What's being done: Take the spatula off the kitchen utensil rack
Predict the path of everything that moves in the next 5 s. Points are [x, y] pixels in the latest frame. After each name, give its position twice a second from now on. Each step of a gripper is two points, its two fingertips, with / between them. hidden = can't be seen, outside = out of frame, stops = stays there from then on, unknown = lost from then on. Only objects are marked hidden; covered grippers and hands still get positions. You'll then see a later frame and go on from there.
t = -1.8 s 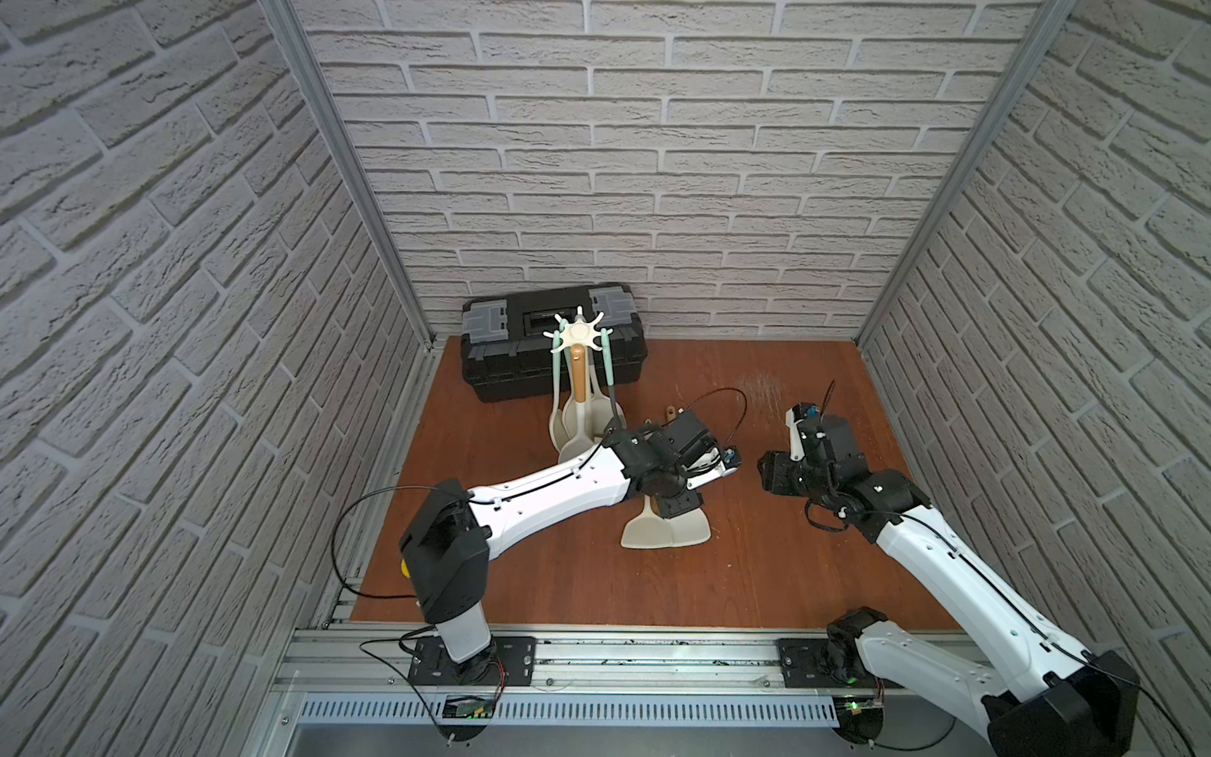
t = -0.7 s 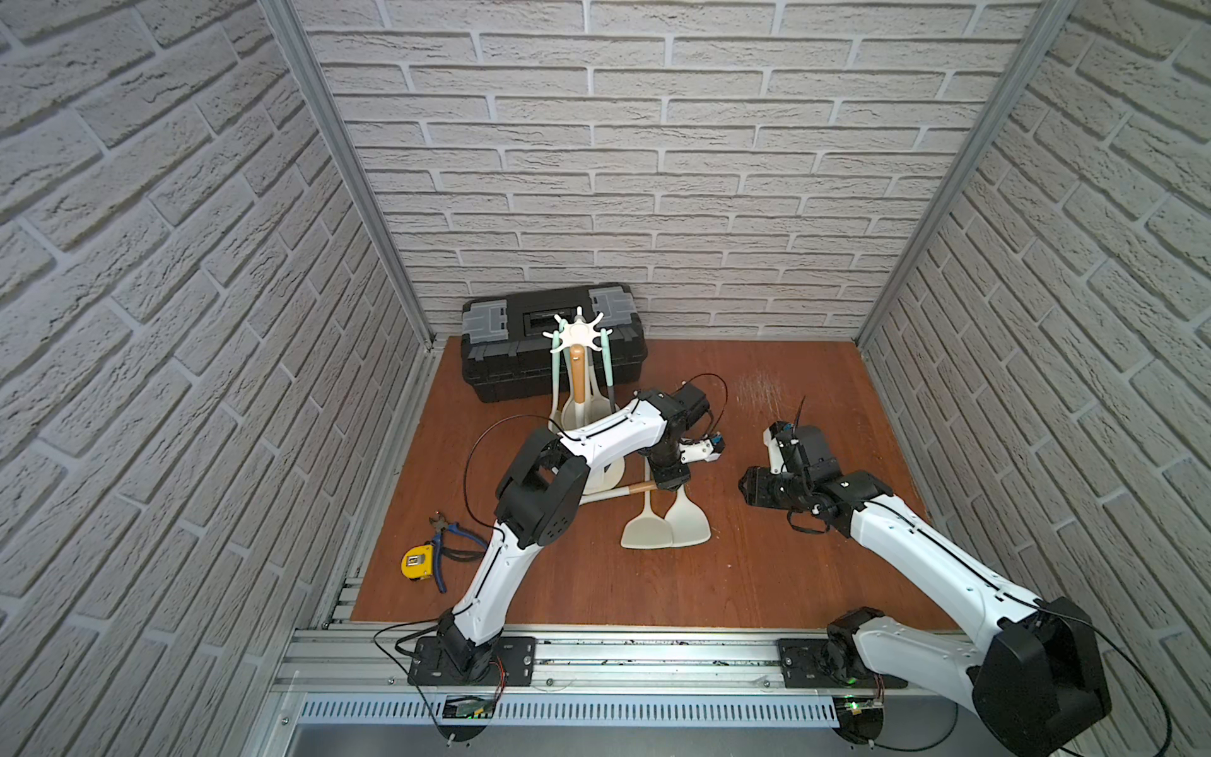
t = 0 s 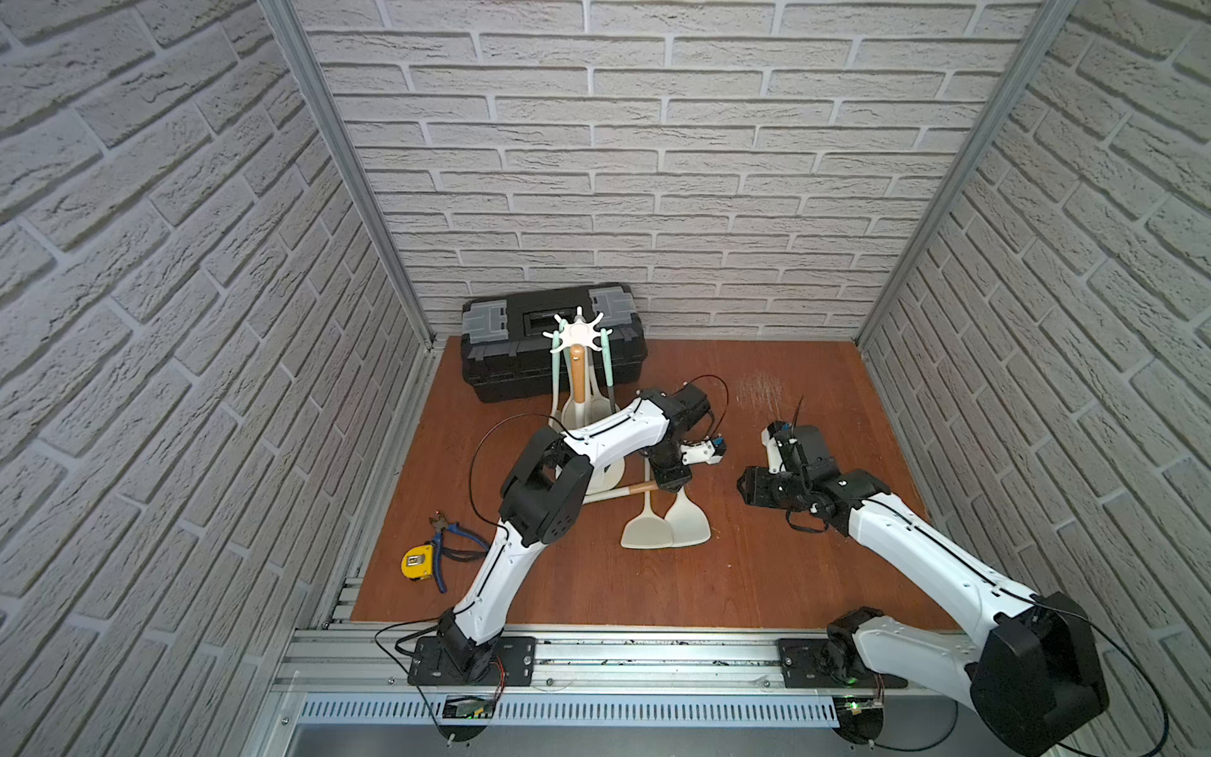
cream spatula with wooden handle: [598, 498] [606, 508] [614, 518] [623, 528] [645, 469] [662, 458] [668, 462] [674, 462] [707, 461] [743, 481] [722, 497]
robot's left gripper: [671, 477]/[677, 492] [671, 484]/[674, 491] [676, 464]/[679, 473] [700, 465]/[706, 476] [669, 379]/[680, 384] [642, 367]/[654, 366] [623, 370]/[636, 367] [623, 376]/[635, 373] [597, 379]/[638, 377] [577, 401]/[616, 402] [573, 400]/[611, 398]
robot's right gripper: [738, 485]/[763, 488] [740, 480]/[765, 483] [738, 474]/[760, 477] [743, 473]/[763, 474] [730, 454]/[747, 451] [659, 454]/[681, 445] [636, 437]/[656, 428] [644, 432]/[646, 431] [715, 406]/[721, 404] [736, 455]/[742, 455] [709, 463]/[714, 463]

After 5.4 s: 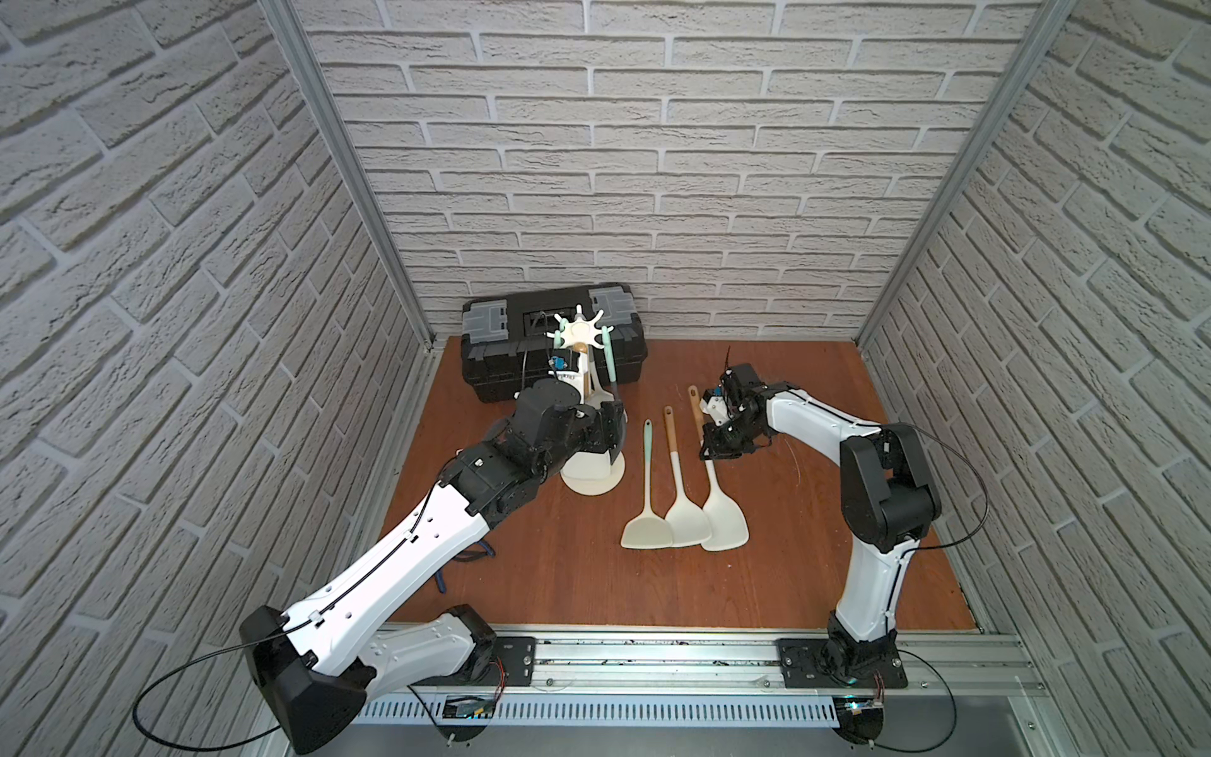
robot's left gripper: [584, 404]/[621, 406] [607, 410]/[643, 420] [614, 399]/[648, 416] [528, 400]/[570, 416] [527, 399]/[567, 402] [539, 384]/[576, 385] [544, 387]/[579, 389] [543, 390]/[577, 391] [522, 381]/[558, 379] [531, 340]/[565, 333] [530, 343]/[563, 336]
robot's right gripper: [704, 457]/[708, 456] [700, 455]/[705, 455] [710, 457]/[728, 460] [715, 423]/[735, 424] [634, 404]/[653, 397] [603, 394]/[621, 386] [603, 390]/[605, 388] [612, 392]/[616, 390] stops

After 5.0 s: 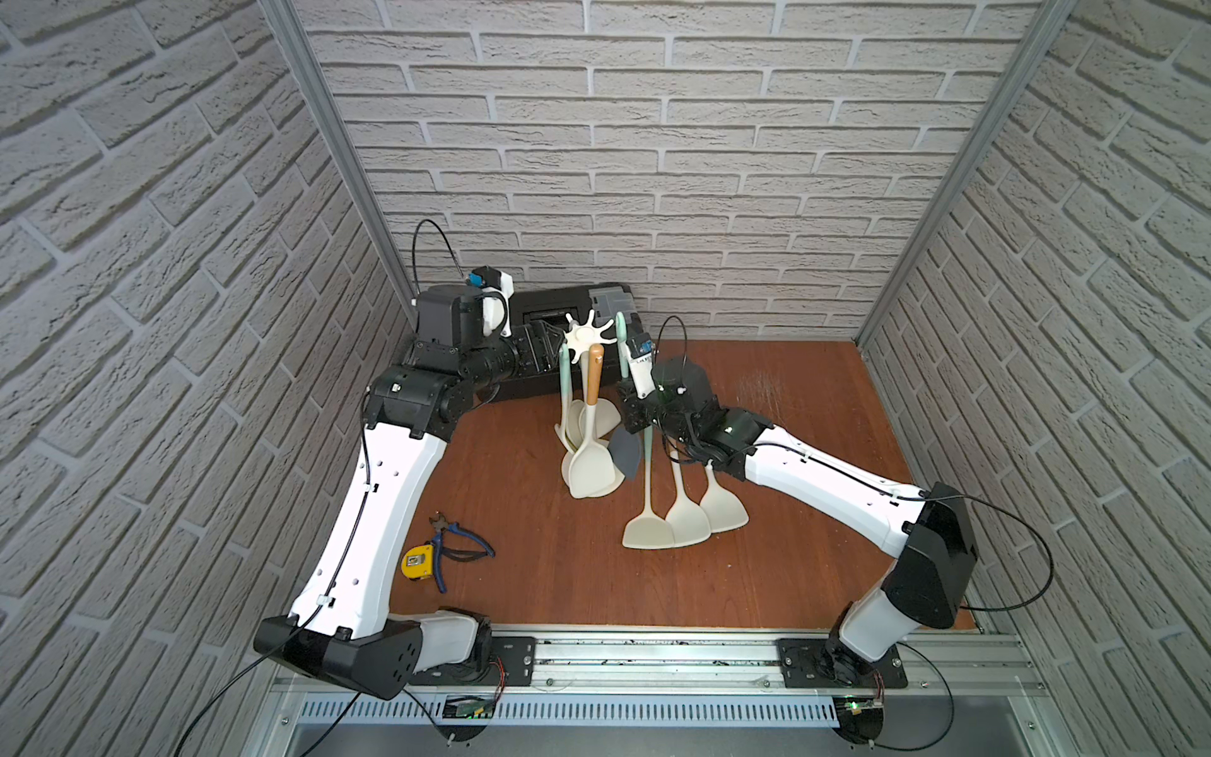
grey spatula with mint handle: [626, 416] [650, 412] [702, 424] [691, 481] [699, 502] [696, 503] [688, 497] [667, 485] [664, 479] [674, 477] [683, 475]
robot's left gripper: [530, 343]/[563, 336] [530, 344]/[566, 338] [535, 356]/[570, 364] [648, 417]/[668, 446] [701, 406]/[714, 420] [682, 405]/[698, 419] [698, 411]/[710, 423] [679, 407]/[683, 409] [649, 397]/[654, 397] [661, 403]/[666, 403] [658, 403]/[669, 404]
robot's right gripper: [618, 385]/[621, 384] [636, 384]/[640, 383] [700, 392]/[703, 391] [678, 454]/[678, 452] [688, 478]/[687, 475] [684, 467]/[684, 464] [678, 465]/[679, 463] [681, 459]/[690, 449] [665, 458]/[688, 444] [657, 459]/[671, 450] [664, 452]/[667, 450]

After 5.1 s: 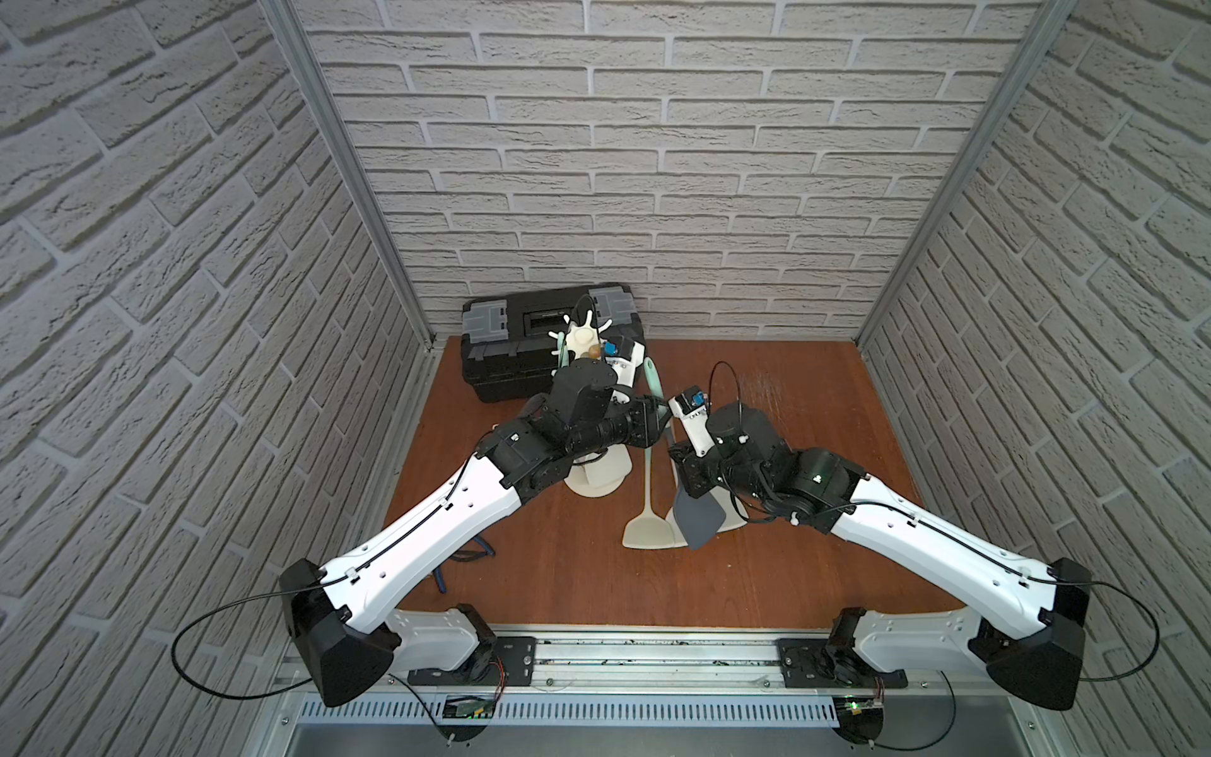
grey spatula with mint handle: [685, 475] [742, 471] [783, 471] [764, 484] stops
robot's left gripper: [653, 404]/[673, 407] [594, 386]/[620, 392] [546, 405]/[574, 411] [545, 411]/[572, 415] [545, 412]/[573, 415] [534, 404]/[564, 408] [488, 349]/[527, 351] [537, 330]/[569, 326] [545, 337]/[575, 332] stops
robot's right gripper: [672, 450]/[675, 448] [756, 418]/[760, 417] [772, 449]/[776, 448] [754, 462]/[757, 462] [741, 462]/[756, 462] [738, 438]/[760, 437] [635, 432]/[656, 422] [586, 424]/[612, 409] [580, 405]/[606, 394] [581, 398]/[604, 388] [584, 396]/[616, 384]

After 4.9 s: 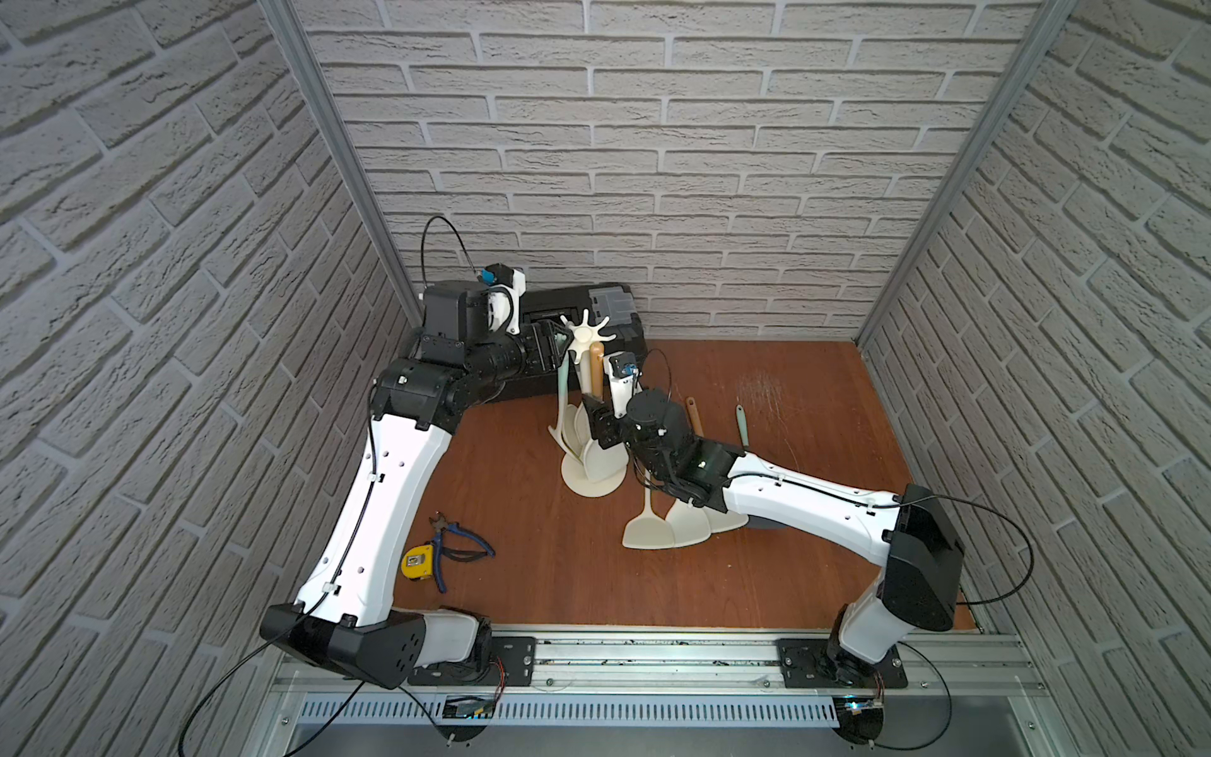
cream spatula with wooden handle: [604, 431] [609, 431] [615, 435] [634, 445] [651, 481] [664, 514] [667, 523] [666, 519] [651, 507] [668, 509] [775, 478]
robot's left gripper: [544, 341]/[573, 337] [545, 343]/[575, 339] [544, 344]/[572, 340] [547, 349]/[580, 346] [537, 381]/[572, 392] [620, 435]/[651, 448] [650, 417]/[677, 422] [652, 413]/[661, 414] [624, 397]/[632, 397] [612, 403]/[634, 405] [587, 405]/[616, 409]
robot's right gripper: [583, 396]/[614, 385] [589, 391]/[605, 384] [596, 391]/[604, 387] [618, 397]/[625, 393] [637, 425]/[645, 422] [639, 455]/[646, 451] [652, 467]/[658, 464] [646, 469]/[665, 457] [625, 487]/[639, 473] [641, 476]/[645, 472] [757, 428]/[763, 425]

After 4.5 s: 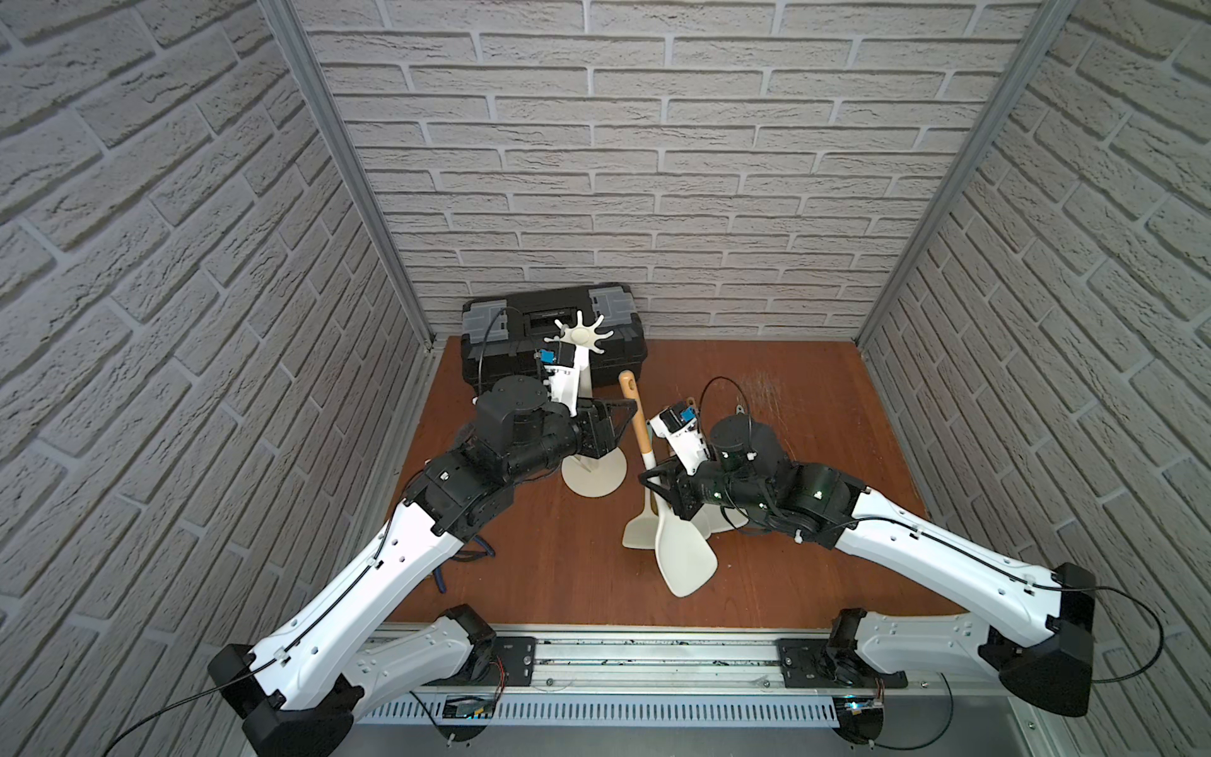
cream spatula with wooden handle: [668, 509] [775, 478] [819, 478] [809, 491] [801, 486] stops
robot's left gripper: [612, 403]/[634, 405] [587, 405]/[616, 409] [589, 405]/[615, 406] [593, 395]/[619, 395] [597, 394]/[622, 394] [596, 396]/[622, 397] [591, 401]/[620, 404] [569, 400]/[602, 411] [499, 407]/[539, 413] [532, 386]/[564, 391] [549, 368]/[572, 373]
robot's right gripper: [642, 476]/[646, 472] [757, 428]/[763, 425] [811, 451]/[816, 451] [801, 470]/[807, 471] [788, 462]/[794, 462] [777, 454]/[790, 455] [773, 452]/[791, 454] [758, 422]/[776, 423] [695, 406]/[711, 403] [638, 322]/[649, 318] [546, 317]/[556, 311]

